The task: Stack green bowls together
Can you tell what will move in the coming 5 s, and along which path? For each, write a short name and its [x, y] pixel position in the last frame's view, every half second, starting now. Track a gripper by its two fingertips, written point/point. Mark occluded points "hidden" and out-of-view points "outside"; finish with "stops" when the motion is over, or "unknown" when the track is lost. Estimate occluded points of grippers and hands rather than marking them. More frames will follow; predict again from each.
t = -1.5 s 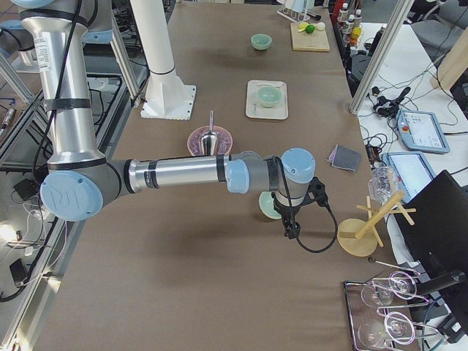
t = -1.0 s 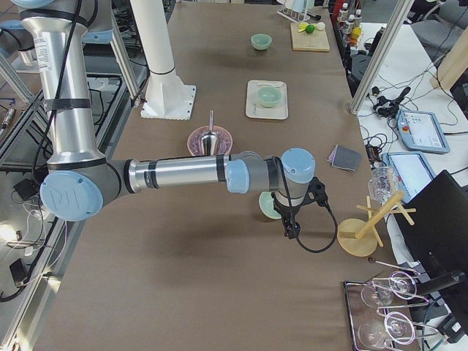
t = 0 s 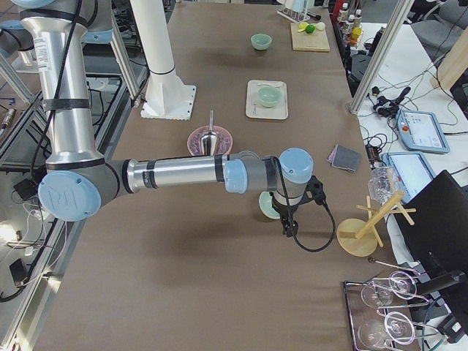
green bowl: [273, 205] [273, 205] [273, 205] [273, 205] [275, 201] [283, 189] [290, 176] [294, 159] [288, 131] [282, 102] [278, 95]
right gripper: [290, 236]/[286, 233] [288, 236]/[284, 233] [286, 236]/[282, 233] [288, 228]/[284, 223] [291, 218]/[286, 213] [296, 206]/[292, 200] [302, 193]/[297, 188] [303, 176]/[299, 171] [292, 145]/[289, 140] [282, 113]/[280, 109] [277, 105]/[276, 101]
left gripper: outside outside outside outside outside outside outside [262, 23]/[262, 19] [262, 31]/[262, 27] [262, 38]/[262, 35] [265, 39]/[265, 37]

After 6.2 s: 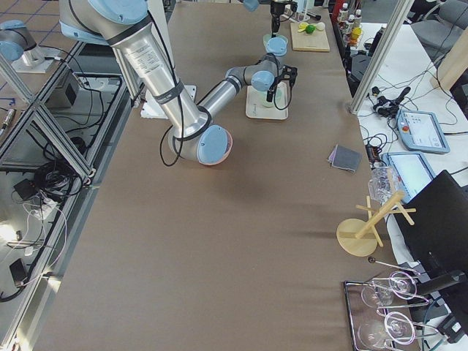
green bowl: [275, 42] [272, 58] [270, 73] [270, 79] [269, 84] [269, 90] stops
right gripper: [269, 102]/[269, 97] [279, 132]/[278, 129] [288, 163]/[287, 160] [292, 185]/[290, 182] [296, 208]/[294, 204] [300, 230]/[297, 227] [305, 237]/[302, 233] [308, 240]/[305, 237] [310, 237]/[307, 234] [312, 234]/[309, 231] [314, 232]/[311, 228]
left gripper: [274, 37]/[274, 34] [271, 54]/[271, 51] [268, 69]/[268, 66] [270, 55]/[270, 52] [271, 41]/[271, 38] [273, 28]/[273, 25] outside outside outside outside outside

